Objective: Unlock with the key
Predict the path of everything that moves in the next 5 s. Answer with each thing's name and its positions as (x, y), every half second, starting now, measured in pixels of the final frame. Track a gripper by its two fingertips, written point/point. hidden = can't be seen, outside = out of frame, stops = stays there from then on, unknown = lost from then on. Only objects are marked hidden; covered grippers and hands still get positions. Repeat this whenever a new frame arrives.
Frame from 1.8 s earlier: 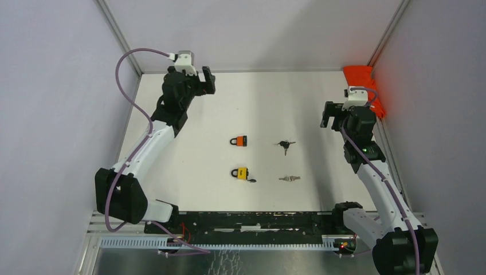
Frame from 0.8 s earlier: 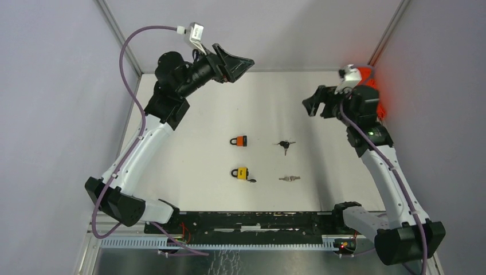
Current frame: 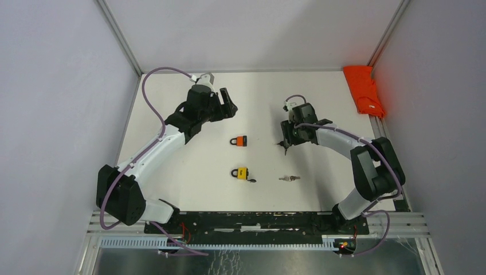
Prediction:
black-headed key bunch: (286, 145) (286, 145) (286, 144) (287, 142) (289, 137) (283, 130) (275, 127) (272, 127) (270, 130) (267, 128) (265, 129)
robot's left gripper: (220, 111)/(236, 108) (218, 113)/(234, 110) (218, 112)/(234, 109) (218, 114)/(234, 111) (230, 113)/(242, 111) (253, 121)/(260, 122) (265, 125)/(270, 129) (272, 128)/(272, 128) (271, 131)/(271, 131) (268, 130)/(268, 130) (266, 131)/(266, 131)
robot's right gripper: (285, 143)/(294, 140) (282, 143)/(291, 140) (286, 143)/(289, 142) (286, 142)/(290, 141) (287, 134)/(290, 133) (281, 126)/(284, 125) (272, 124)/(274, 122) (271, 124)/(273, 122) (276, 125)/(278, 123) (282, 130)/(286, 127) (274, 126)/(280, 121)

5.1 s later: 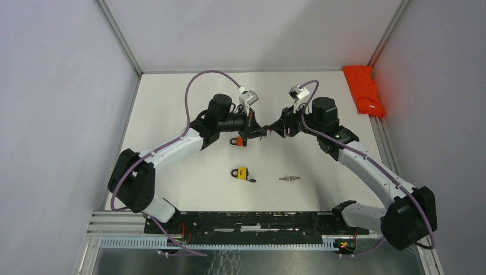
black-headed key bunch: (265, 130) (265, 134) (267, 135) (269, 138) (269, 157) (269, 165) (269, 165) (268, 165) (266, 163) (264, 160) (263, 160)
robot's left gripper: (266, 133)/(266, 133) (266, 136)/(266, 136) (267, 136)/(267, 136) (268, 136)/(269, 136) (269, 135)/(270, 136) (244, 111)/(247, 111) (225, 101)/(230, 101) (225, 102)/(230, 102) (227, 105)/(232, 105) (234, 110)/(236, 110) (231, 108)/(233, 108)
robot's right gripper: (270, 126)/(277, 122) (267, 129)/(268, 128) (271, 130)/(271, 130) (275, 131)/(275, 131) (279, 129)/(279, 129) (272, 147)/(278, 143) (268, 166)/(273, 162) (269, 165)/(273, 163) (269, 160)/(269, 160) (271, 153)/(273, 152) (265, 155)/(267, 153)

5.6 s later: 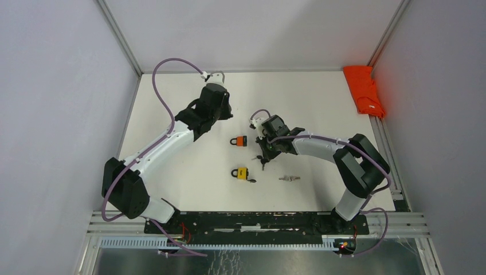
black-headed key bunch: (262, 160) (263, 145) (265, 131) (269, 131) (271, 131) (277, 126) (273, 132) (268, 138) (270, 140) (272, 142) (275, 145)
robot's left gripper: (227, 108)/(230, 108) (241, 116)/(241, 116) (255, 125)/(257, 126) (258, 133)/(262, 136) (256, 128)/(261, 132) (250, 132)/(253, 134) (251, 136)/(254, 139) (256, 138)/(260, 142) (260, 140)/(262, 143) (265, 141)/(265, 141) (267, 143)/(267, 143)
robot's right gripper: (265, 156)/(265, 156) (267, 143)/(267, 143) (269, 126)/(269, 126) (272, 126)/(272, 126) (274, 127)/(274, 127) (280, 122)/(280, 122) (273, 127)/(273, 127) (271, 133)/(271, 133) (270, 133)/(270, 133) (272, 138)/(272, 138) (274, 137)/(275, 136)

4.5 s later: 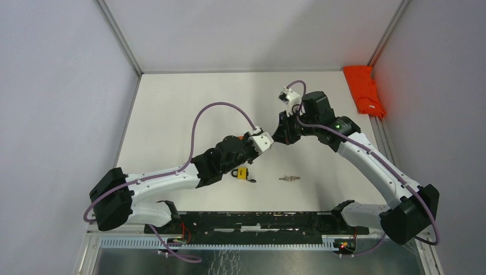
black-headed key bunch: (272, 141) (276, 147) (270, 128) (271, 134) (269, 141) (268, 148) (269, 150) (271, 145) (278, 143) (283, 140) (270, 142)
robot's left gripper: (264, 141)/(264, 141) (268, 143)/(268, 143) (265, 129)/(265, 129) (265, 144)/(265, 144) (264, 149)/(264, 149) (262, 148)/(262, 148) (262, 148)/(262, 148) (259, 138)/(260, 141) (247, 116)/(250, 120) (237, 132)/(239, 133) (236, 137)/(236, 137)
robot's right gripper: (272, 138)/(272, 138) (274, 137)/(274, 137) (280, 135)/(286, 130) (275, 125)/(277, 121) (265, 144)/(266, 138) (264, 148)/(264, 144) (264, 146)/(264, 146) (266, 142)/(266, 142) (275, 138)/(275, 138) (280, 137)/(280, 137) (265, 137)/(265, 137)

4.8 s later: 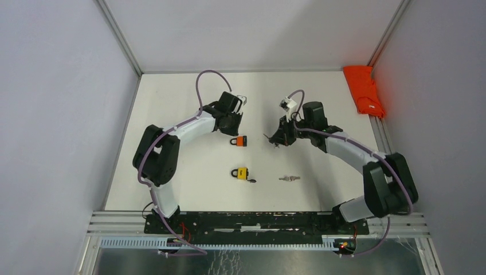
black-headed key bunch: (273, 141) (265, 144) (261, 152) (258, 150) (257, 147) stops
robot's right gripper: (271, 139)/(271, 139) (263, 143)/(263, 143) (258, 150)/(258, 150) (253, 147)/(253, 147) (253, 144)/(253, 144) stops

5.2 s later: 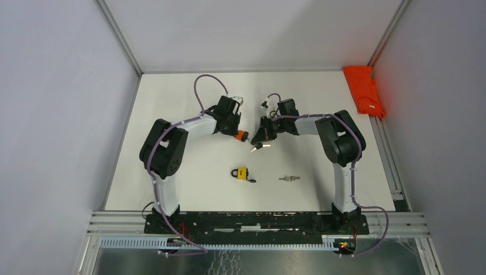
black-headed key bunch: (257, 145) (257, 146) (257, 146) (257, 146) (257, 145) (257, 145) (257, 146) (258, 148) (259, 151) (260, 153) (260, 155)
orange padlock: (240, 135) (240, 135) (240, 135) (240, 135) (240, 135) (241, 134) (242, 135) (244, 136) (247, 136) (250, 138) (251, 140)
robot's left gripper: (238, 134)/(238, 134) (238, 134)/(238, 134) (238, 134)/(238, 134) (238, 134)/(238, 134) (238, 134)/(238, 134) (239, 134)/(239, 134) (240, 133)/(240, 133) (244, 134)/(244, 134) (248, 135)/(248, 135) (251, 138)/(251, 138) (251, 139)/(251, 139)
robot's right gripper: (253, 142)/(253, 142) (252, 142)/(252, 142) (252, 142)/(252, 142) (252, 142)/(252, 142) (252, 142)/(252, 142) (251, 142)/(251, 142) (252, 142)/(252, 142) (253, 145)/(253, 145) (254, 148)/(254, 148) (257, 150)/(257, 150) (258, 152)/(258, 152)

